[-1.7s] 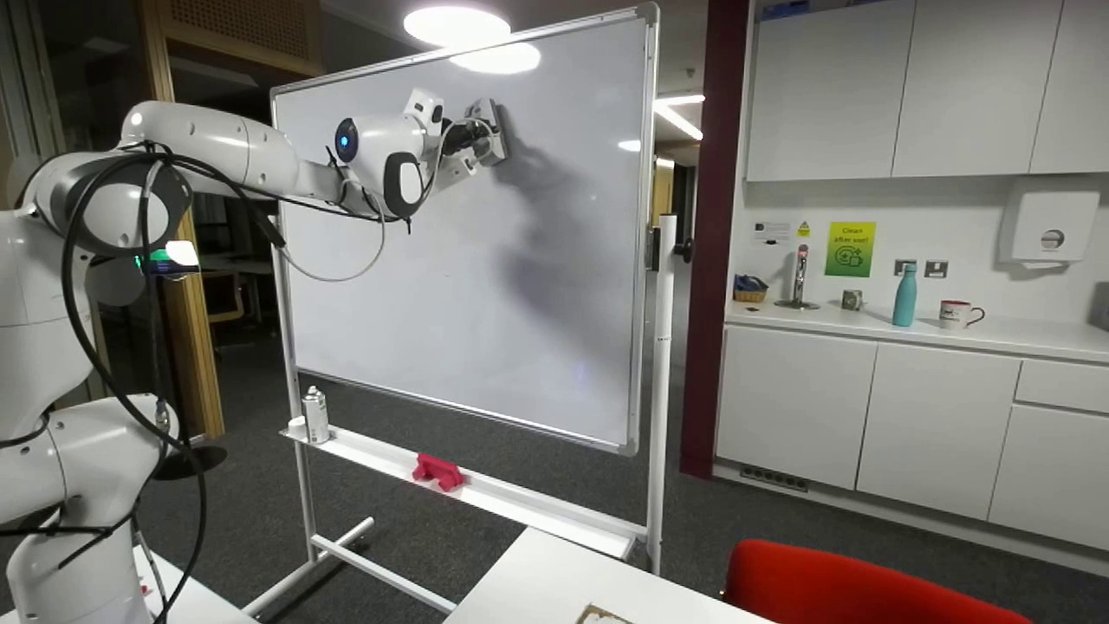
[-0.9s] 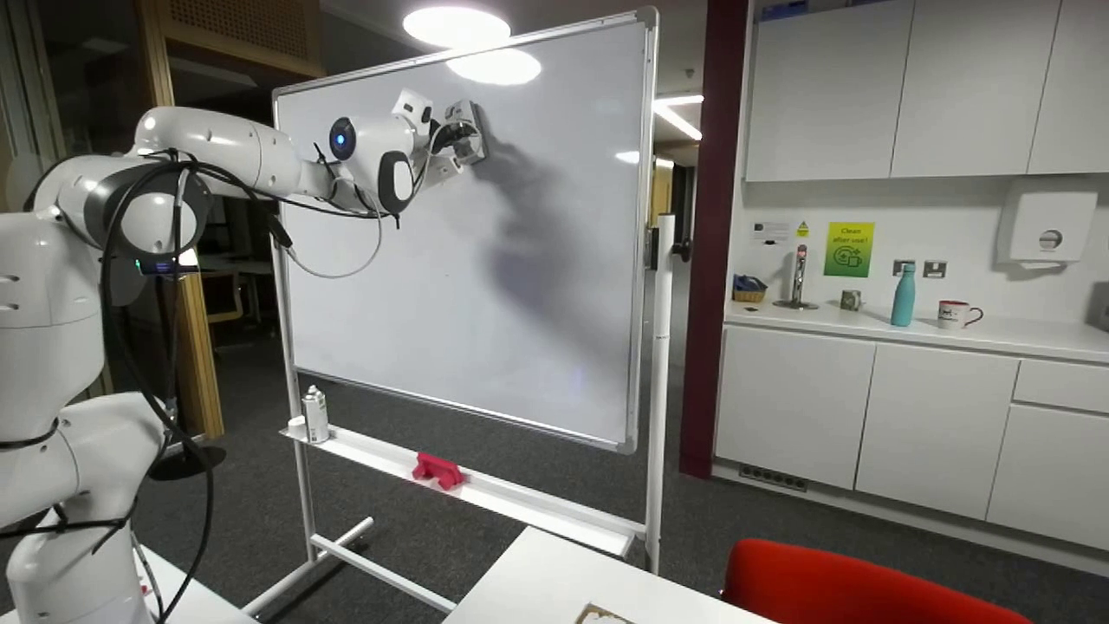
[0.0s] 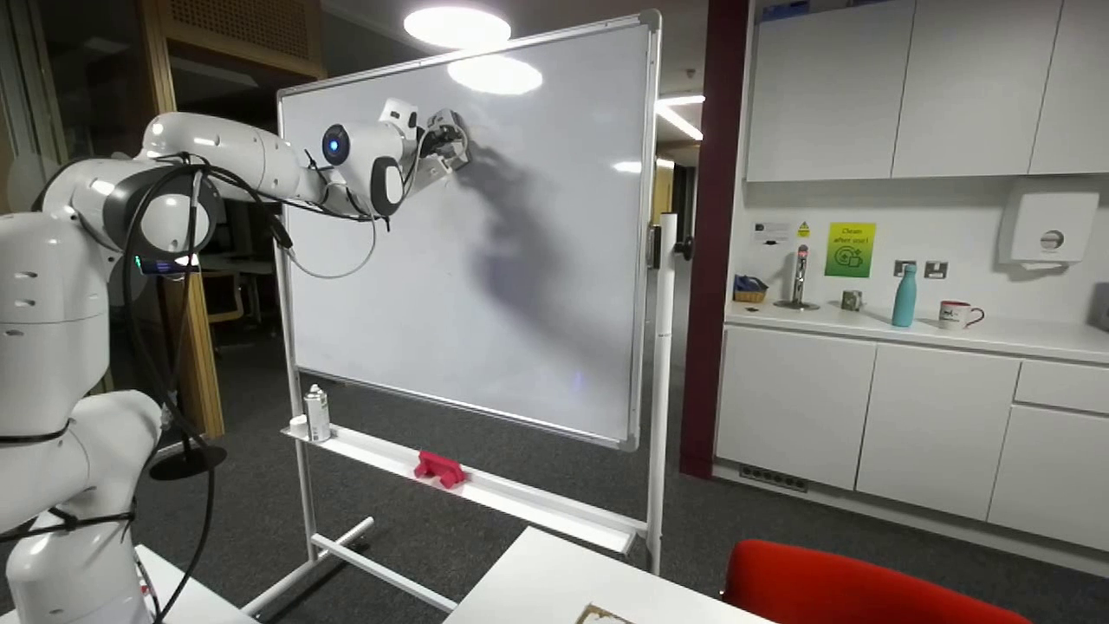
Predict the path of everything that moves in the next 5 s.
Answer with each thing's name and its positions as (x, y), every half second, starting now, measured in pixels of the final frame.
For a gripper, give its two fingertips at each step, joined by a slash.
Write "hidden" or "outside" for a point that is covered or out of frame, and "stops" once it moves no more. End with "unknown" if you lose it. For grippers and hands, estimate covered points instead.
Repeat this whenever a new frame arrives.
grey whiteboard eraser: (454, 139) (464, 133) (473, 128) (487, 118) (497, 113) (492, 117) (482, 132) (470, 153) (455, 175) (439, 192) (422, 207)
gripper: (459, 138)/(444, 148) (468, 135)/(452, 145) (483, 127)/(466, 135) (496, 119)/(478, 126) (510, 112)/(491, 119) (505, 114)/(487, 123) (491, 133)/(474, 144) (475, 153)/(460, 165) (460, 172)/(444, 184) (448, 188)/(432, 199) (431, 202)/(416, 214)

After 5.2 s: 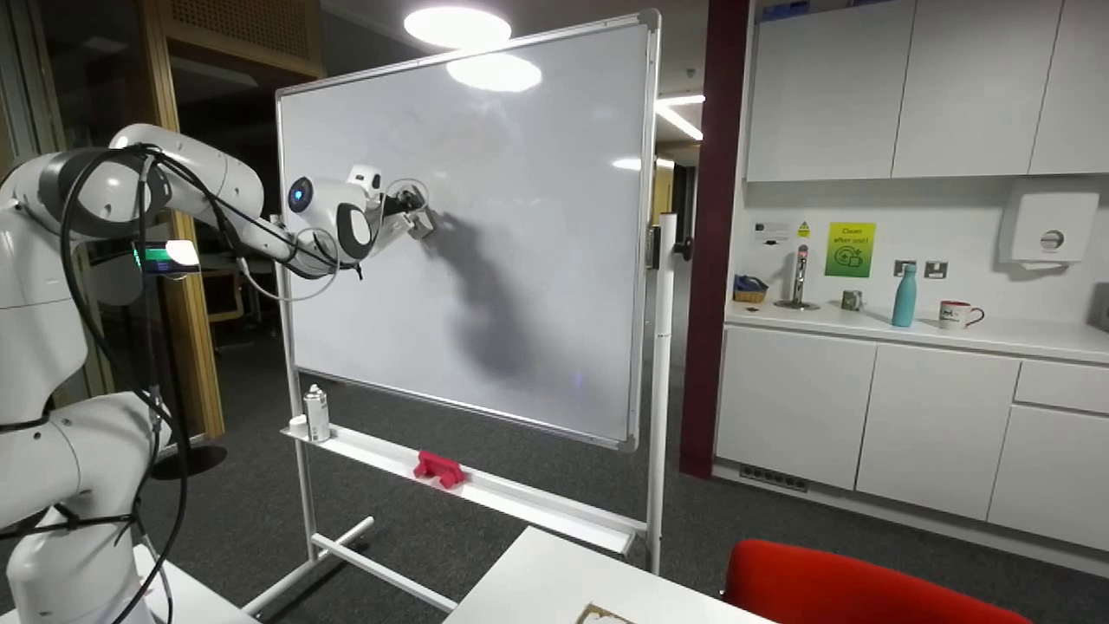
grey whiteboard eraser: (416, 213) (413, 216) (412, 217) (412, 217) (412, 217) (410, 207) (400, 198) (383, 195) (366, 192) (354, 194) (344, 202)
gripper: (422, 209)/(408, 221) (419, 212)/(405, 224) (419, 212)/(405, 224) (419, 212)/(405, 224) (419, 212)/(405, 224) (418, 208)/(404, 220) (406, 187)/(393, 200) (372, 184)/(360, 199) (363, 183)/(351, 198) (359, 187)/(347, 202) (346, 196)/(336, 212)

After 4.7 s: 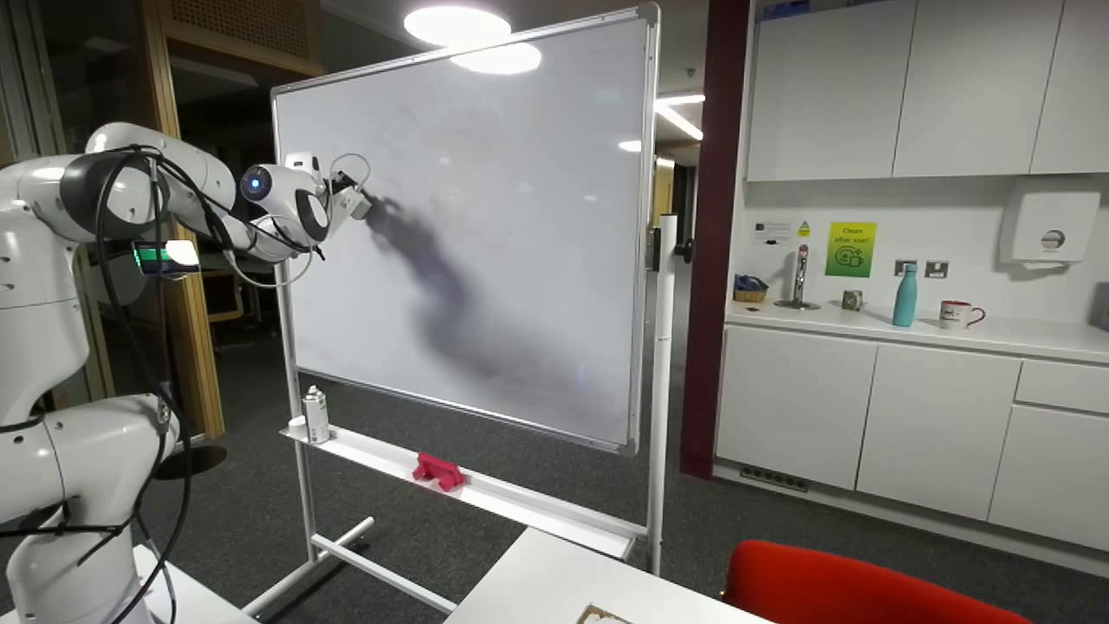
grey whiteboard eraser: (352, 196) (340, 206) (343, 206) (343, 206) (343, 206) (345, 206) (348, 203) (352, 201) (351, 188) (349, 173) (348, 164)
gripper: (355, 190)/(344, 205) (342, 200)/(333, 216) (346, 199)/(339, 217) (345, 200)/(339, 218) (344, 201)/(337, 219) (343, 201)/(339, 220) (345, 195)/(343, 214) (348, 194)/(347, 213) (343, 173)/(343, 192) (343, 148)/(344, 169) (343, 152)/(345, 172)

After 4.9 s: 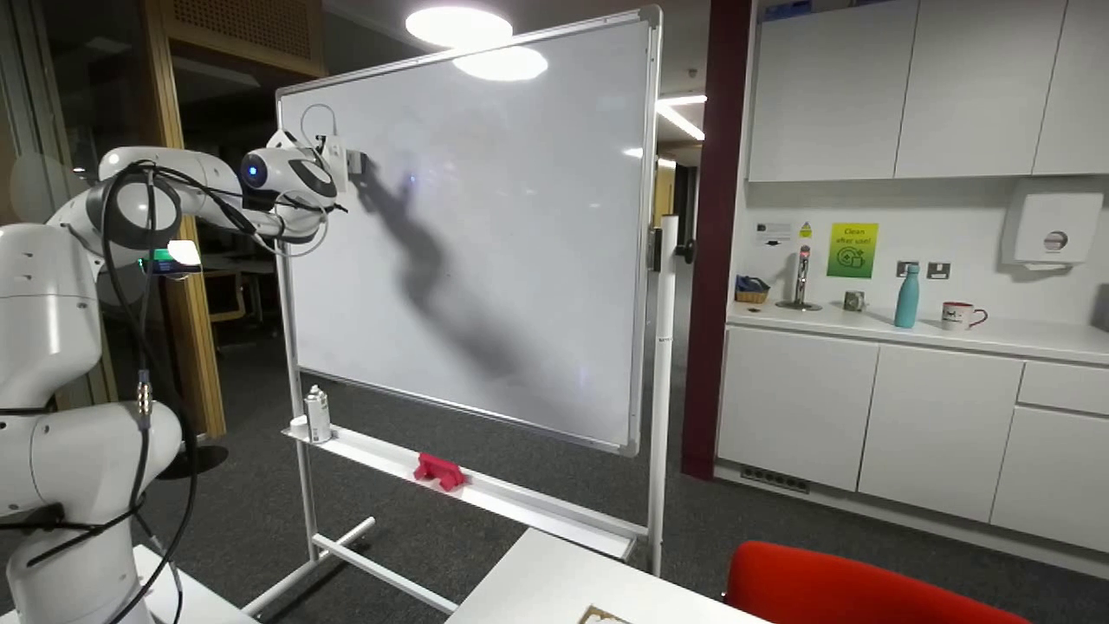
grey whiteboard eraser: (348, 163) (347, 173) (345, 193) (343, 210) (341, 227) (340, 222) (337, 214) (335, 205) (313, 207) (310, 217) (316, 226)
gripper: (343, 150)/(345, 171) (340, 161)/(342, 180) (337, 183)/(338, 202) (336, 201)/(336, 220) (335, 219)/(334, 238) (336, 212)/(331, 229) (338, 201)/(331, 218) (340, 194)/(332, 211) (319, 200)/(307, 215) (322, 212)/(306, 222) (329, 225)/(312, 230)

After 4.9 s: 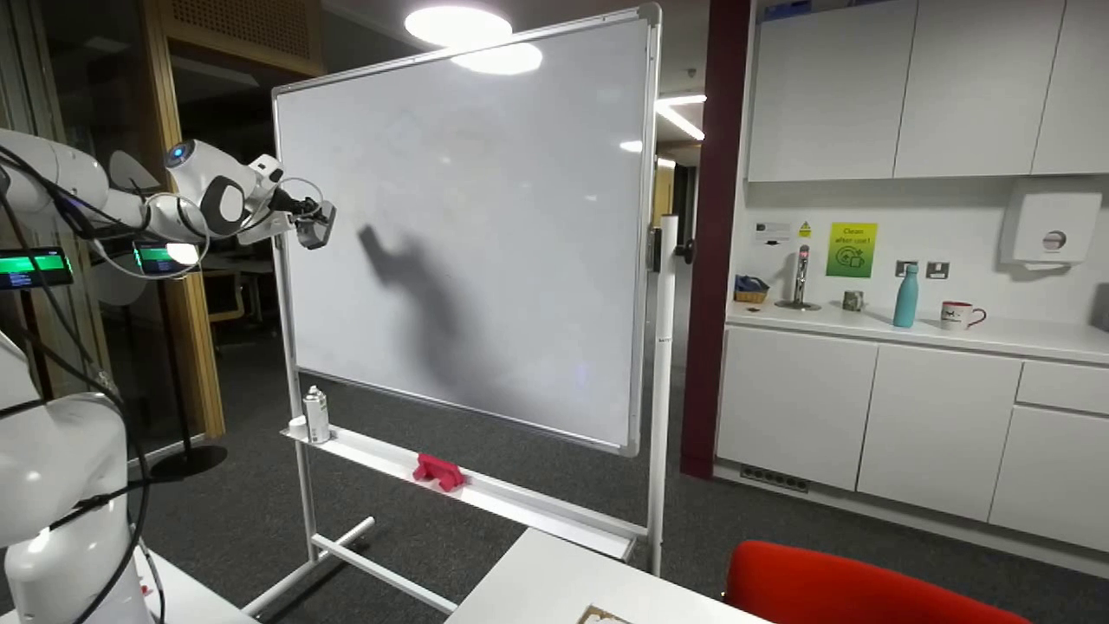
grey whiteboard eraser: (315, 225) (317, 227) (322, 240) (326, 254) (329, 271) (322, 296) (322, 311) (351, 317) (379, 332) (383, 335) (385, 340)
gripper: (328, 222)/(311, 228) (329, 226)/(312, 231) (331, 230)/(314, 235) (338, 252)/(322, 252) (340, 273)/(326, 268) (331, 300)/(318, 293) (319, 319)/(306, 311) (361, 321)/(347, 315) (391, 336)/(375, 333) stops

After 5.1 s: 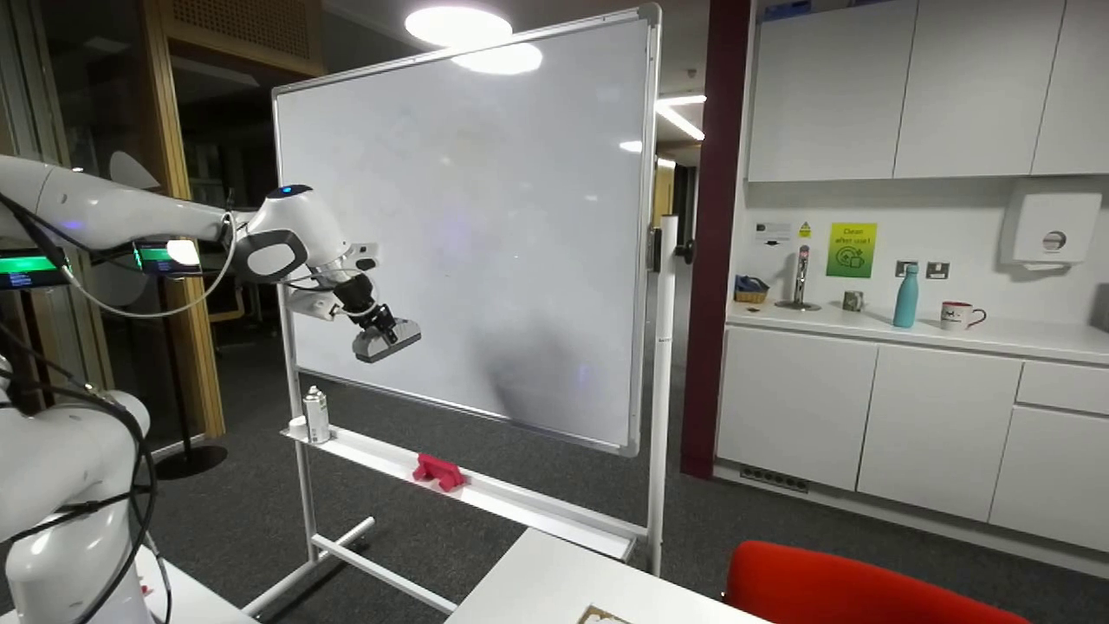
grey whiteboard eraser: (386, 341) (410, 384) (431, 427) (441, 453) (443, 460) (454, 481) (467, 508) (468, 517) (470, 528) (472, 538) (473, 544)
gripper: (395, 343)/(379, 339) (418, 381)/(404, 373) (438, 437)/(422, 428) (450, 463)/(430, 454) (452, 463)/(431, 454) (464, 478)/(441, 472) (481, 518)/(455, 512) (482, 521)/(456, 513) (484, 526)/(458, 518) (489, 540)/(462, 533) (491, 556)/(463, 548)

